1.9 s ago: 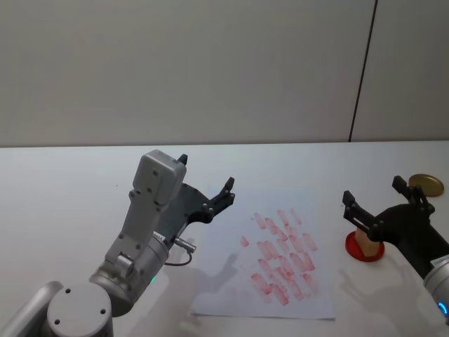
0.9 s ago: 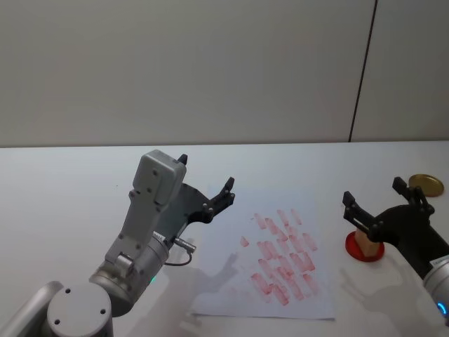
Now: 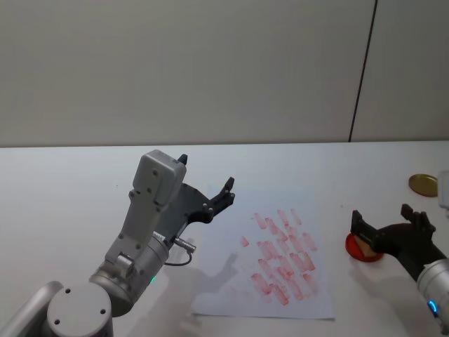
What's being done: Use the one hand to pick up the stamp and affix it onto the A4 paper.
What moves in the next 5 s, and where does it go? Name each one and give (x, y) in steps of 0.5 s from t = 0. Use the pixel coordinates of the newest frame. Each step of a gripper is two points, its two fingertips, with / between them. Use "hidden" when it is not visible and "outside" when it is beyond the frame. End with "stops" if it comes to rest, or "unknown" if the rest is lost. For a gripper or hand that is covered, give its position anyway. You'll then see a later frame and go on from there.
wooden block stamp: (367, 241) (367, 241) (366, 241) (368, 243) (370, 246) (373, 237) (376, 208) (355, 189) (325, 189) (305, 194) (295, 201)
robot's right gripper: (352, 214)/(398, 207) (352, 224)/(391, 219) (354, 232)/(374, 229) (358, 236)/(368, 235) (360, 244)/(370, 243) (362, 237)/(372, 236) (368, 198)/(378, 195) (348, 178)/(358, 174) (309, 183)/(319, 179) (292, 191)/(301, 187) (281, 202)/(288, 198)

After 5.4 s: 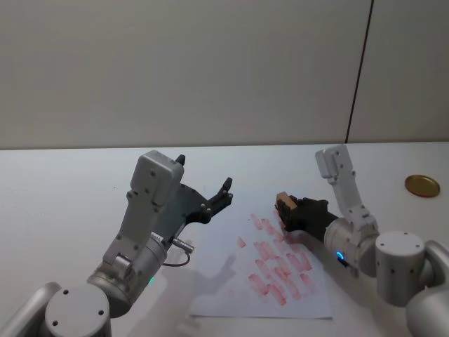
wooden block stamp: (286, 207) (288, 209) (287, 209) (290, 198) (298, 174) (306, 150) (324, 159) (348, 191) (370, 220) (375, 239) (375, 239)
robot's right gripper: (278, 205)/(286, 202) (278, 208)/(285, 205) (277, 208)/(285, 204) (278, 207)/(286, 204) (280, 186)/(288, 182) (287, 145)/(296, 141) (318, 138)/(328, 135) (347, 177)/(357, 174) (362, 218)/(372, 216) (357, 229)/(380, 225) (352, 213)/(394, 202)

